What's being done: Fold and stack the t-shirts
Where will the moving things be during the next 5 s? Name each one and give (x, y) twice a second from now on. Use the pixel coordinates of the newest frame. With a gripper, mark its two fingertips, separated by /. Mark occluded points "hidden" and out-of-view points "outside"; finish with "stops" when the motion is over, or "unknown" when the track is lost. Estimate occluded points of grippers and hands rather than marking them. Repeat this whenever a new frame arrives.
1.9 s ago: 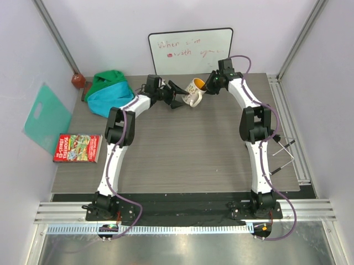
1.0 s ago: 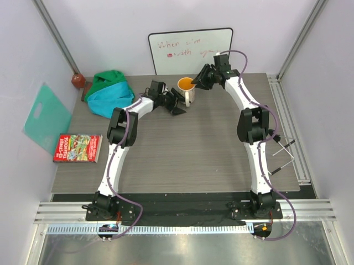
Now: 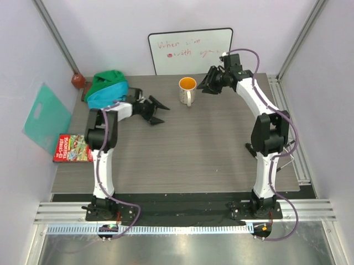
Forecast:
white mug with orange interior: (188, 91) (187, 90) (187, 89) (185, 86) (183, 82) (181, 79) stops
turquoise t-shirt: (111, 100) (111, 100) (111, 100) (111, 100) (111, 100) (111, 100) (111, 100) (111, 100) (111, 100) (112, 100) (118, 100)
robot's left gripper: (165, 121)/(169, 110) (156, 125)/(161, 114) (151, 125)/(156, 114) (150, 127)/(155, 117) (149, 128)/(155, 118) (148, 128)/(154, 117) (147, 124)/(153, 112) (124, 103)/(130, 90) (108, 114)/(115, 102) (111, 114)/(117, 103) (126, 111)/(126, 111)
robot's right gripper: (197, 89)/(202, 92) (188, 113)/(193, 115) (184, 108)/(189, 110) (183, 106)/(187, 108) (184, 98)/(188, 100) (181, 91)/(185, 95) (183, 95)/(188, 100) (188, 111)/(195, 115) (191, 113)/(197, 117) (191, 115)/(198, 119) (192, 116)/(198, 120)

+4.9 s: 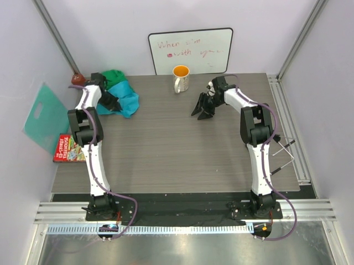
turquoise t-shirt: (118, 100) (120, 98) (129, 73) (142, 91) (151, 127) (154, 130) (154, 130) (153, 130) (153, 128) (168, 121) (188, 108)
robot's left gripper: (122, 111)/(122, 111) (123, 98)/(123, 98) (110, 35)/(110, 35) (128, 60)/(128, 60) (157, 119)/(157, 119) (173, 129)/(173, 129) (160, 132)/(165, 125) (157, 136)/(163, 128) (145, 131)/(151, 122) (132, 133)/(138, 123) (141, 133)/(149, 125)
robot's right gripper: (192, 116)/(198, 119) (192, 117)/(198, 121) (192, 116)/(197, 120) (191, 116)/(195, 119) (194, 116)/(198, 120) (195, 106)/(201, 112) (182, 119)/(190, 125) (174, 123)/(178, 125) (177, 122)/(177, 122) (178, 94)/(178, 94) (190, 73)/(190, 73)

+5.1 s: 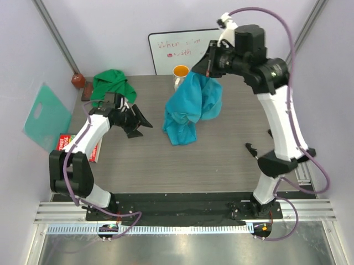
turquoise t-shirt: (191, 105) (229, 105) (215, 133) (218, 113) (204, 140) (211, 143) stops
robot's left gripper: (143, 134)/(151, 126) (138, 136)/(146, 127) (139, 138)/(148, 129) (144, 140)/(153, 132) (148, 145)/(158, 138) (154, 138)/(164, 131) (155, 135)/(165, 128) (155, 137)/(165, 130) (154, 141)/(164, 135) (153, 143)/(163, 136) (152, 145)/(162, 139)
robot's right gripper: (194, 69)/(194, 69) (216, 58)/(216, 58) (202, 90)/(202, 90) (224, 67)/(224, 67) (220, 110)/(220, 110) (248, 129)/(249, 130) (222, 116)/(230, 118) (193, 150)/(201, 148) (191, 144)/(199, 142) (192, 162)/(199, 159) (192, 163)/(200, 159)

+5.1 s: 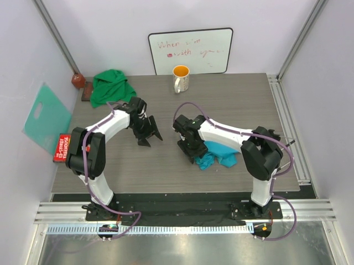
turquoise t-shirt: (213, 144) (214, 144) (214, 143) (215, 141) (219, 138) (220, 138) (215, 128) (203, 110) (193, 113) (183, 137) (178, 146)
robot's left gripper: (151, 145)/(162, 139) (151, 146)/(162, 140) (157, 132)/(167, 126) (180, 130)/(190, 125) (183, 133)/(190, 129) (185, 133)/(185, 133) (165, 110)/(165, 110) (119, 62)/(119, 62) (112, 93)/(112, 93) (120, 155)/(121, 155) (123, 140)/(133, 132)
robot's right gripper: (193, 162)/(200, 157) (197, 156)/(197, 156) (200, 125)/(200, 125) (218, 112)/(218, 112) (234, 106)/(234, 106) (240, 106)/(240, 106) (250, 108)/(250, 108) (266, 73)/(266, 73) (257, 75)/(257, 75) (241, 108)/(241, 108) (236, 120)/(236, 120)

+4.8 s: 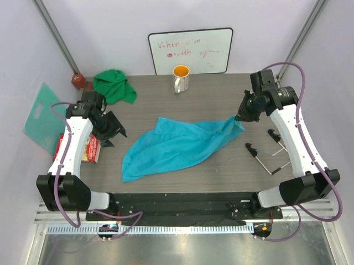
turquoise t-shirt: (178, 146) (178, 147) (178, 147) (178, 147) (178, 147) (178, 147) (179, 144) (177, 138) (178, 138) (177, 138) (171, 118)
robot's left gripper: (115, 145)/(126, 136) (151, 138)/(160, 132) (155, 129)/(165, 124) (155, 132)/(164, 127) (155, 135)/(162, 132) (157, 134)/(157, 134) (155, 128)/(155, 128) (156, 115)/(157, 115) (158, 124)/(158, 124) (155, 118)/(155, 118) (126, 85)/(126, 85)
robot's right gripper: (237, 119)/(237, 119) (234, 124)/(234, 124) (233, 124)/(233, 124) (232, 123)/(232, 123) (233, 122)/(233, 122) (232, 122)/(232, 122) (230, 120)/(230, 120) (226, 121)/(226, 121) (225, 121)/(225, 121) (226, 123)/(226, 123) (247, 106)/(247, 106)

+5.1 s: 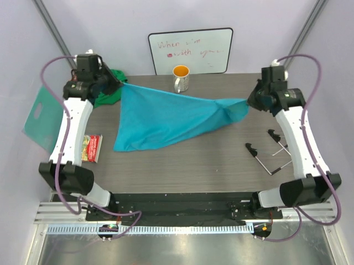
turquoise t-shirt: (170, 115) (206, 115) (264, 124) (260, 135) (260, 131) (258, 125) (252, 113) (248, 117) (248, 117) (248, 120) (248, 121)
robot's left gripper: (122, 84)/(122, 84) (93, 82)/(93, 82) (57, 96)/(57, 96) (135, 119)/(139, 115) (203, 149)/(208, 149) (213, 149)/(219, 150) (213, 149)/(221, 150) (211, 149)/(219, 151) (216, 146)/(224, 147) (224, 146)/(230, 146) (224, 151)/(224, 151)
robot's right gripper: (250, 103)/(250, 103) (270, 75)/(270, 75) (290, 76)/(290, 76) (264, 96)/(264, 96) (263, 85)/(263, 85) (255, 67)/(255, 67) (251, 48)/(251, 48) (247, 61)/(247, 61) (248, 60)/(248, 60) (248, 66)/(248, 66) (249, 70)/(249, 70)

